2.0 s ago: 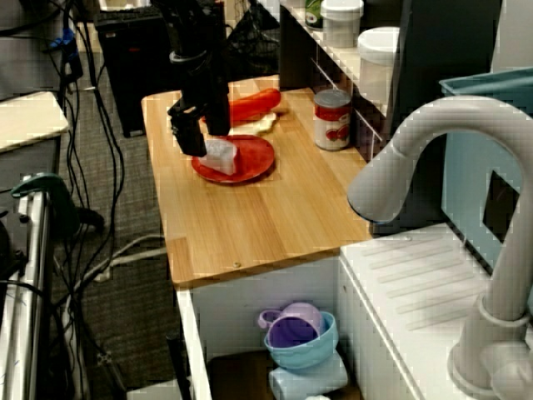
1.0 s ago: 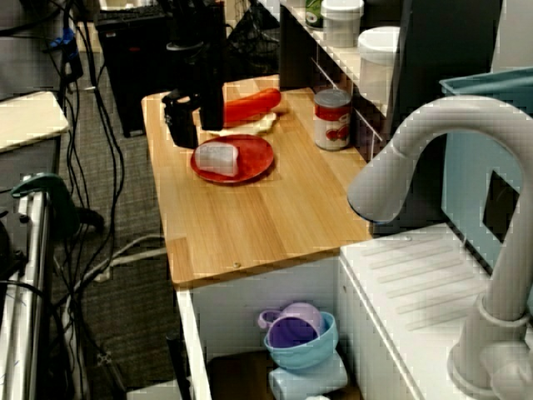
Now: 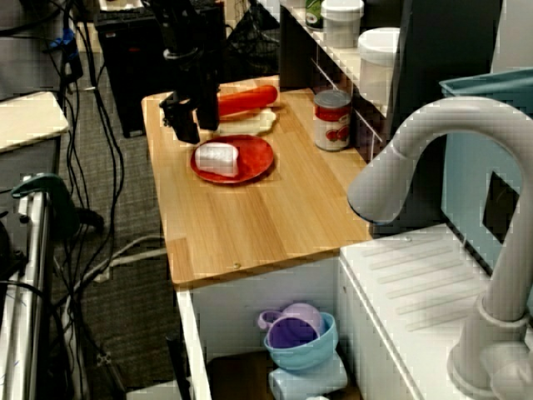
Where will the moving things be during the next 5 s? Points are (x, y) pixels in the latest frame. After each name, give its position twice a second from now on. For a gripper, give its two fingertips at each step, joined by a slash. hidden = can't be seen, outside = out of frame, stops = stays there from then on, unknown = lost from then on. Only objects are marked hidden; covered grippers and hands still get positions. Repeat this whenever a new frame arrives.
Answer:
red plate: (232, 158) (233, 159) (239, 163) (231, 184) (215, 204) stops
red and white toy meat: (217, 158) (218, 158) (222, 159) (215, 177) (200, 195) stops
red toy sausage: (238, 102) (244, 104) (255, 101) (254, 99) (257, 100) (253, 99) (254, 99) stops
cream scalloped plate: (242, 119) (245, 118) (254, 115) stops
black robot gripper: (190, 142)/(209, 128) (202, 142)/(210, 138) (223, 138)/(230, 135) (238, 158)/(244, 154) (231, 175)/(237, 172) (229, 172)/(236, 169) (223, 159)/(229, 156) (203, 156)/(214, 150) (176, 159)/(196, 149) (146, 167)/(181, 151) (137, 179)/(175, 162)

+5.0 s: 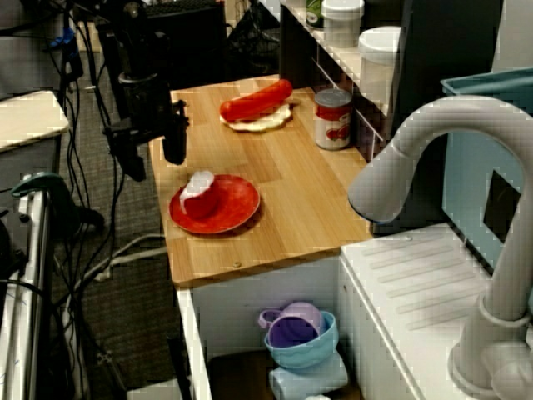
red plate: (215, 204) (214, 203) (214, 195) (222, 192) (259, 204) (263, 212) (266, 218) (266, 218) (266, 218) (266, 220) (267, 227)
red and white toy meat: (200, 196) (200, 196) (202, 191) (209, 189) (239, 200) (250, 205) (257, 208) (257, 208) (257, 208) (257, 209) (260, 214)
black robot gripper: (137, 179)/(175, 162) (162, 195)/(179, 189) (169, 199)/(181, 194) (181, 203)/(189, 198) (211, 206)/(218, 201) (227, 199)/(234, 195) (233, 191)/(239, 188) (223, 184)/(229, 181) (233, 181)/(239, 177) (246, 188)/(253, 185) (253, 196)/(260, 193)

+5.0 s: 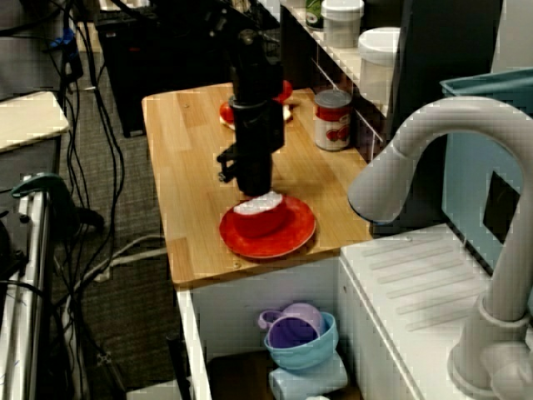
red plate: (267, 227) (271, 270) (257, 353) (258, 360) stops
red and white toy meat: (260, 214) (272, 239) hidden hidden hidden hidden hidden hidden hidden hidden hidden
black robot gripper: (253, 196)/(260, 193) (284, 224)/(291, 220) (304, 255)/(311, 251) (285, 217)/(292, 213) (261, 192)/(268, 184) (236, 170)/(243, 156) (211, 148)/(218, 128) (207, 131)/(214, 109) (218, 119)/(223, 97) (229, 108)/(230, 87) (237, 104)/(227, 86)

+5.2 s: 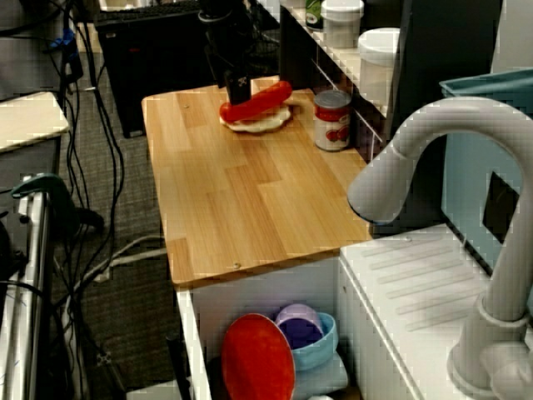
red toy sausage: (257, 102) (257, 102) (257, 102) (256, 101) (255, 102) (252, 102) (239, 104) (230, 105) stops
black robot gripper: (240, 102)/(226, 86) (246, 107)/(228, 92) (251, 110)/(230, 96) (252, 111)/(234, 97) (251, 113)/(236, 98) (246, 112)/(234, 97) (231, 100)/(224, 84) (222, 93)/(220, 76) (222, 93)/(221, 77) (223, 96)/(222, 79) (225, 100)/(224, 82)

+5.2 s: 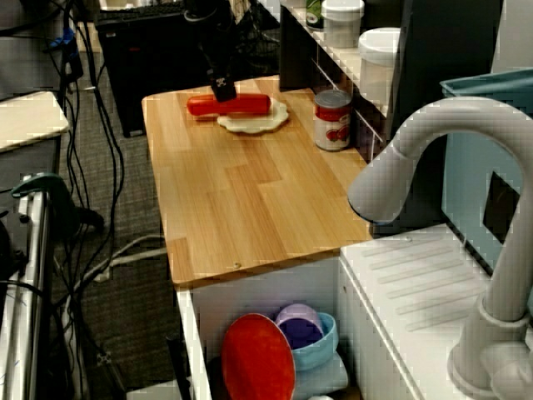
red toy sausage: (229, 104) (229, 104) (228, 105) (227, 106) (227, 102) (231, 97) (244, 96) (248, 99) (246, 107) (247, 135) (248, 163)
black robot gripper: (226, 101)/(225, 83) (227, 110)/(226, 91) (229, 116)/(227, 97) (230, 120)/(227, 101) (230, 116)/(227, 97) (233, 111)/(231, 93) (243, 110)/(243, 91) (244, 115)/(247, 94) (237, 123)/(247, 99) (238, 152)/(250, 127) (239, 182)/(253, 155)

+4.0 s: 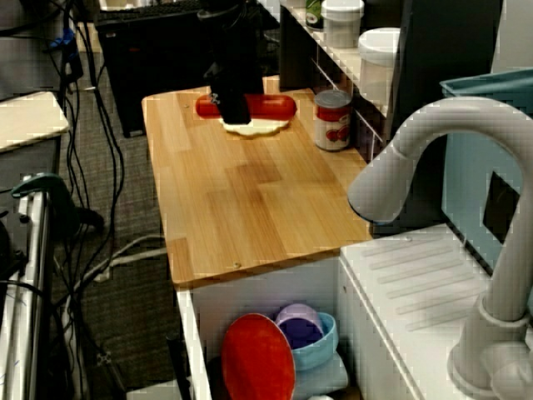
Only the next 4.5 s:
red toy sausage: (246, 107) (247, 135) (248, 163) (249, 192) (246, 203) (247, 203) (239, 210) (245, 205) (246, 203) (238, 211)
black robot gripper: (237, 123)/(247, 99) (238, 152)/(250, 127) (239, 182)/(253, 155) (240, 211)/(257, 184) (235, 219)/(256, 190) (229, 200)/(252, 173) (224, 169)/(243, 146) (225, 140)/(240, 118) (230, 125)/(240, 102) (233, 118)/(240, 96)

